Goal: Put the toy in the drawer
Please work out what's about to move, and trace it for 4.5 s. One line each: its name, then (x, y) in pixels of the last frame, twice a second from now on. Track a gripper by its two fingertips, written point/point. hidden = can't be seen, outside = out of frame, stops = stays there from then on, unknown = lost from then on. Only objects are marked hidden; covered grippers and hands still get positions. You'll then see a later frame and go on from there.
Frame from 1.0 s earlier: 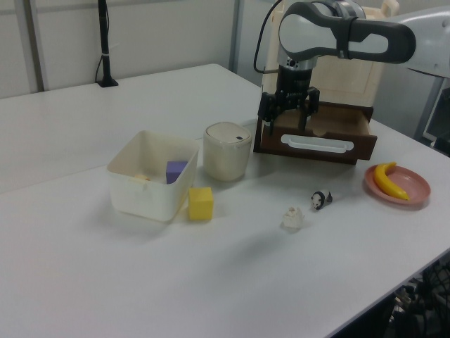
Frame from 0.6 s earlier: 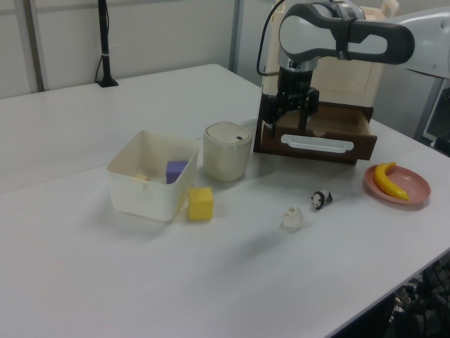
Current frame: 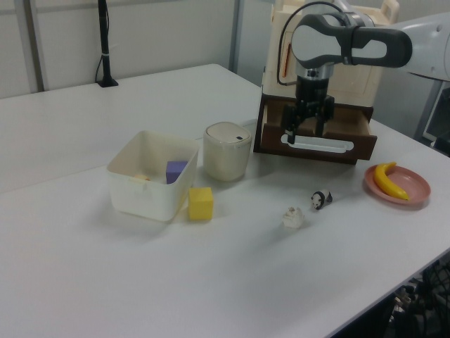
panda toy: (321, 199) (321, 199) (321, 199) (319, 198) (317, 191) (311, 175) (305, 140) (317, 119) (307, 123) (288, 121)
gripper: (317, 136)/(292, 143) (333, 168)/(307, 175) (333, 186)/(303, 188) (329, 202)/(308, 203) (317, 202)/(316, 202) (310, 193)/(310, 193) (300, 153)/(300, 153) (310, 131)/(310, 131) (320, 133)/(309, 131) (329, 130)/(301, 125)

